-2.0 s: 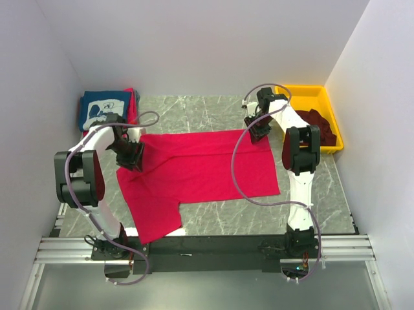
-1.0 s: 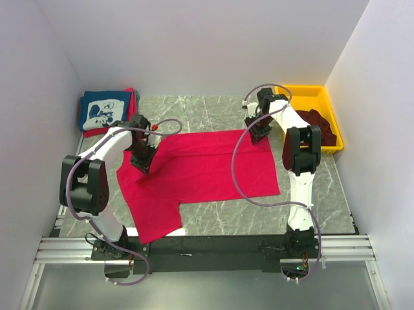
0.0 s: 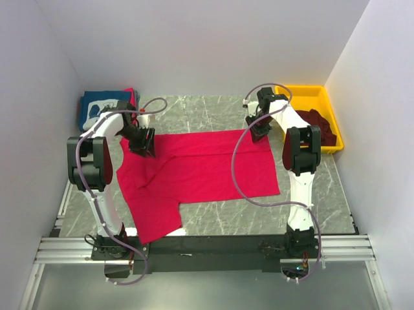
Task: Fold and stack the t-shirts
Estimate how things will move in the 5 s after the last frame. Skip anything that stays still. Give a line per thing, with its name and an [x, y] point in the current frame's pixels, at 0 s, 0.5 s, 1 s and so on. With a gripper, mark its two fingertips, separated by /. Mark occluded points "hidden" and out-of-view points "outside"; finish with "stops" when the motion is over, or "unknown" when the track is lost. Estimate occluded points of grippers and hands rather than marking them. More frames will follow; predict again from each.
robot's left gripper: [147, 157]/[155, 157] [160, 165]/[162, 165] [144, 159]/[157, 160] [150, 161]/[160, 161] [160, 161]/[168, 163] [151, 156]/[162, 157] [150, 163]/[161, 164] [148, 159]/[155, 159] [146, 157]/[153, 158] [146, 162]/[156, 162] [145, 161]/[154, 162]
robot's right gripper: [253, 142]/[255, 141] [254, 142]/[256, 141] [254, 143]/[257, 141] [258, 142]/[261, 141] [259, 140]/[262, 139] [262, 138]/[265, 138] [262, 140]/[265, 140] [263, 144]/[266, 143] stops

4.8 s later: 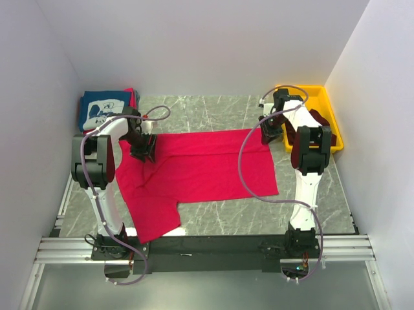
robot's left gripper: [145, 161]/[155, 162] [141, 159]/[150, 161] [141, 156]/[149, 157] [143, 160]/[149, 161] [147, 161]/[150, 161] [154, 161]/[154, 161] [174, 169]/[176, 169] [143, 145]/[151, 145] [117, 141]/[130, 138] [122, 150]/[134, 146] [126, 160]/[139, 157]
robot's right gripper: [263, 144]/[266, 143] [263, 144]/[266, 143] [263, 144]/[266, 143] [263, 144]/[266, 143] [264, 144]/[266, 143] [264, 144]/[266, 144] [263, 144]/[266, 144] [262, 138]/[265, 138] [263, 126]/[270, 126] [260, 128]/[264, 129] [259, 129]/[262, 130]

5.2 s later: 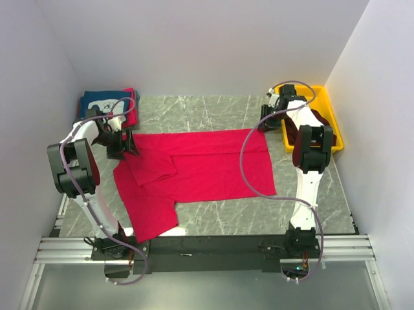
robot's left gripper: [126, 158]/[139, 154] [123, 148]/[138, 143] [123, 150]/[137, 144] [123, 151]/[137, 144] [122, 151]/[136, 144] [122, 151]/[136, 145] [121, 149]/[135, 144] [134, 145]/[145, 144] [135, 147]/[145, 146] [133, 139]/[148, 138] [123, 172]/[134, 184]
robot's right gripper: [258, 131]/[263, 131] [259, 132]/[261, 133] [259, 134]/[259, 134] [258, 132]/[261, 133] [259, 130]/[259, 130] [261, 128]/[261, 128] [258, 126]/[265, 128] [252, 127]/[257, 127] [255, 135]/[259, 135] [255, 128]/[262, 128] [261, 157]/[272, 149]

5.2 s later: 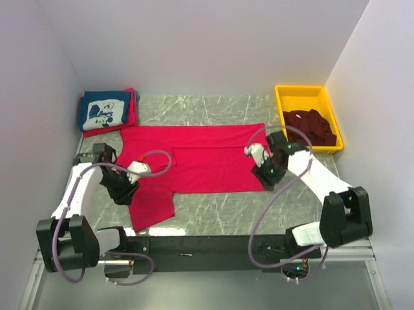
red t-shirt: [187, 165] [187, 165] [187, 165] [187, 165] [188, 164] [189, 159] [191, 154] [193, 150] stops
robot's left gripper: [128, 196]/[131, 203] [131, 199]/[133, 205] [130, 198]/[134, 205] [132, 202]/[134, 209] [129, 205]/[129, 205] [129, 179]/[129, 179] [130, 162]/[130, 162] [132, 146]/[132, 146] [134, 141]/[134, 141] stops
robot's right gripper: [265, 188]/[271, 181] [267, 189]/[270, 183] [266, 191]/[269, 187] [268, 188]/[268, 188] [270, 187]/[270, 187] [273, 175]/[273, 175] [272, 165]/[272, 165] [269, 151]/[269, 151] [267, 147]/[267, 147] stops

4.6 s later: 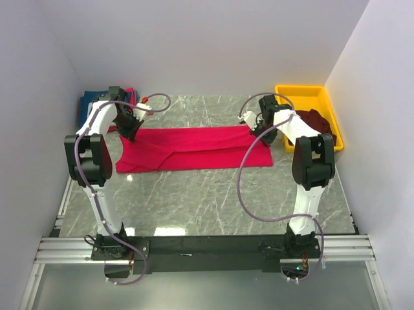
red t-shirt: [193, 149] [193, 149] [193, 149] [193, 149] [195, 152] [197, 158] stops
robot's left gripper: [134, 141]/[134, 141] [131, 137]/[136, 141] [114, 159]/[126, 162] [118, 167]/[124, 168] [123, 175]/[123, 175] [117, 177]/[123, 178] [122, 168]/[128, 166] [126, 174]/[133, 172] [124, 173]/[132, 171] [122, 173]/[130, 171] [121, 170]/[128, 169]
robot's right gripper: [266, 146]/[266, 146] [265, 144]/[268, 140] [268, 154]/[273, 152] [266, 159]/[270, 159] [270, 162]/[270, 162] [268, 162]/[275, 160] [205, 152]/[210, 151] [161, 175]/[172, 176] [154, 177]/[163, 179] [156, 181]/[164, 182] [158, 177]/[158, 177]

